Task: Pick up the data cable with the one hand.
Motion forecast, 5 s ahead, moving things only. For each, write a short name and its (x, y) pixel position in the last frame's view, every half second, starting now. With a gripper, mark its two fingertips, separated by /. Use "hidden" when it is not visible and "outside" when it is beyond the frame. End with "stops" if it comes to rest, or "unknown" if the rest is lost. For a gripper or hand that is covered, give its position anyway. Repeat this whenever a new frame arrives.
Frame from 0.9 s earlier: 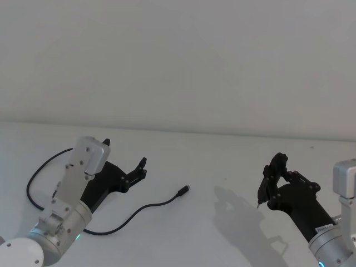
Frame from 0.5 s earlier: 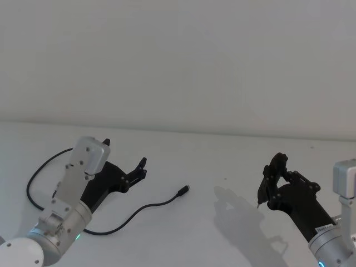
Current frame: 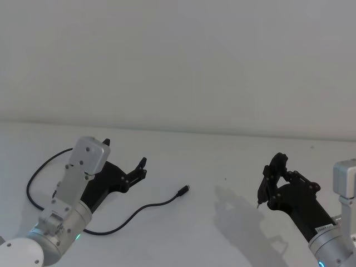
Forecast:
black screwdriver: (271, 177) (271, 177) (268, 168) (260, 146) (255, 131) (254, 127) stops
left gripper: (108, 140)/(145, 159) (116, 137)/(151, 157) (130, 138)/(163, 160) (150, 151)/(178, 173) (156, 172)/(179, 196) (147, 194)/(169, 219) (141, 192)/(162, 219) (141, 193)/(162, 219) (140, 193)/(162, 219) (142, 199)/(158, 218) (145, 206)/(151, 212)
right gripper: (267, 168)/(279, 168) (267, 168)/(279, 168) (263, 159)/(276, 158) (256, 137)/(268, 137) (251, 122)/(263, 121) stops

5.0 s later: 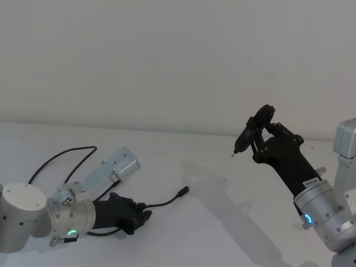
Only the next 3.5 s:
black screwdriver: (254, 129) (251, 131) (232, 139) (221, 146) (213, 154) (206, 158) (201, 160) (199, 160)
right gripper: (250, 120)/(262, 119) (248, 122)/(259, 121) (228, 130)/(240, 130) (217, 137)/(229, 137) (209, 145)/(220, 144) (202, 150)/(213, 149) (197, 151)/(208, 151) (195, 151)/(206, 150)

